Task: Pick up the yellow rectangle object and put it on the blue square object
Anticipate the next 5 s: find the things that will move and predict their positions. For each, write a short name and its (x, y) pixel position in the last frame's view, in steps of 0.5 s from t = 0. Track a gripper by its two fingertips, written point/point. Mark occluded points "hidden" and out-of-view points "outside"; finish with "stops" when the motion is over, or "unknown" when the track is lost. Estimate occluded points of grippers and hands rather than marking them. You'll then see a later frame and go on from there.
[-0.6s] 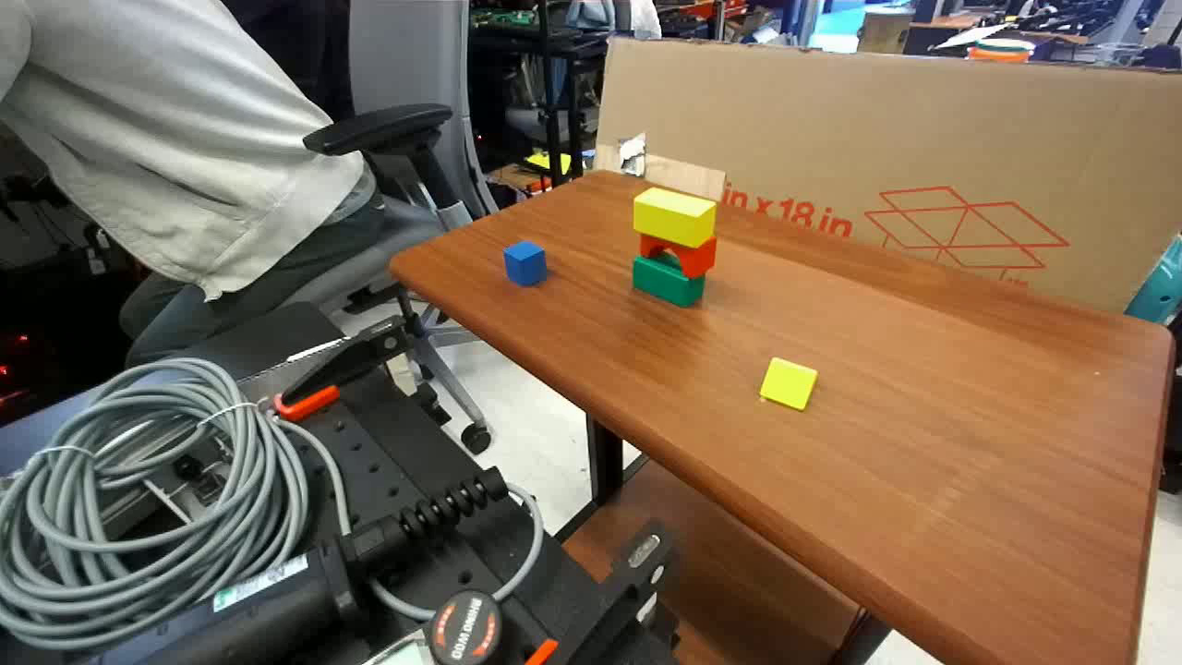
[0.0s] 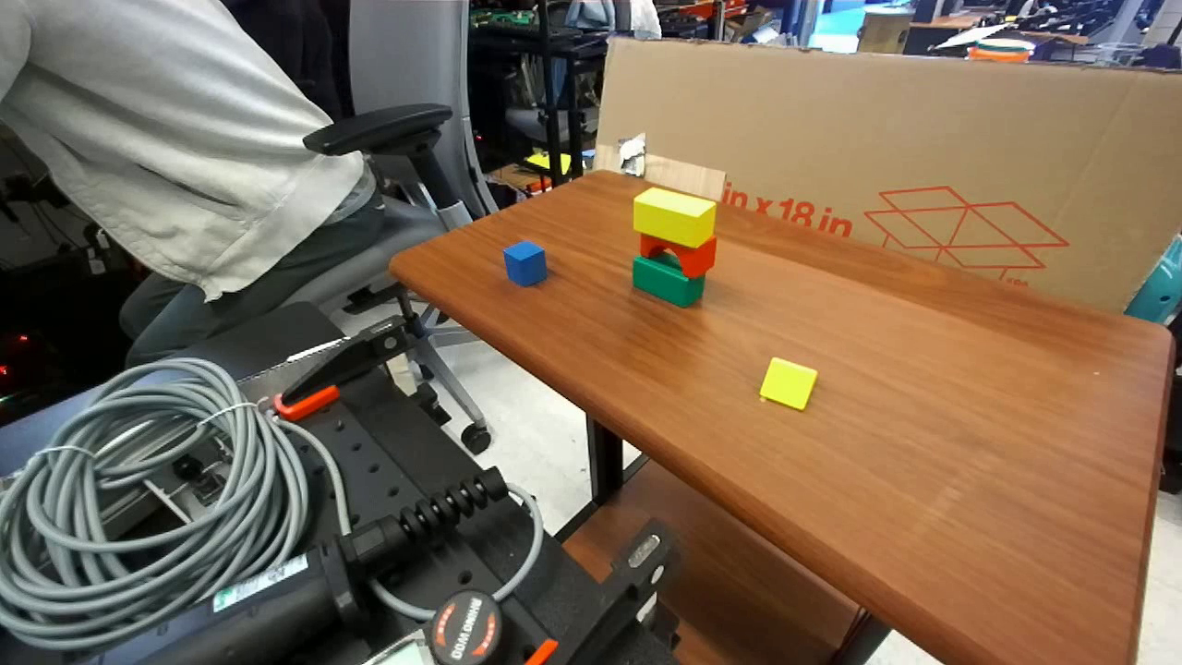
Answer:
gripper: outside outside outside outside (660, 76)/(542, 52) (692, 142)/(589, 113) (697, 168)/(604, 140) (707, 186)/(620, 157) (707, 197)/(622, 172) (703, 215)/(620, 188) (708, 221)/(625, 194)

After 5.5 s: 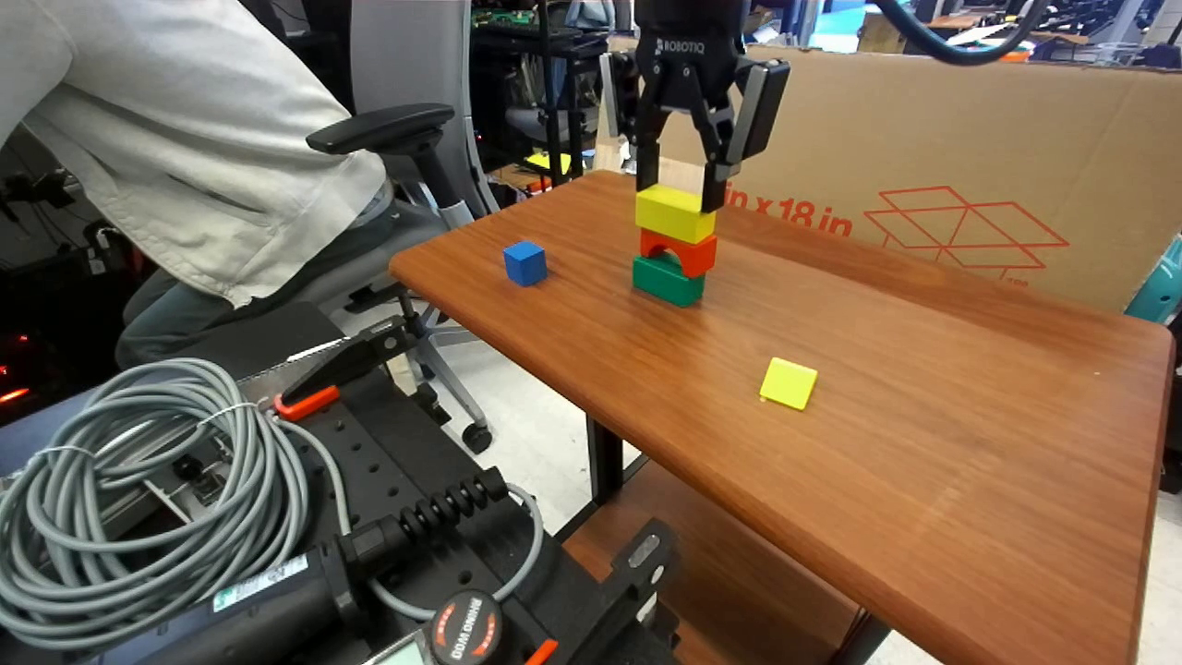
yellow rectangular block: (676, 214) (640, 186) (576, 166) (521, 180) (495, 190) (502, 217) (511, 228) (520, 233) stops
gripper: (708, 210)/(650, 192) (683, 187)/(623, 171) (614, 157)/(554, 142) (538, 173)/(488, 157) (521, 181)/(479, 164) (525, 216)/(488, 195) (532, 224)/(495, 204) (544, 228)/(507, 209) (549, 227)/(500, 204) (573, 179)/(514, 157) (652, 110)/(575, 95)

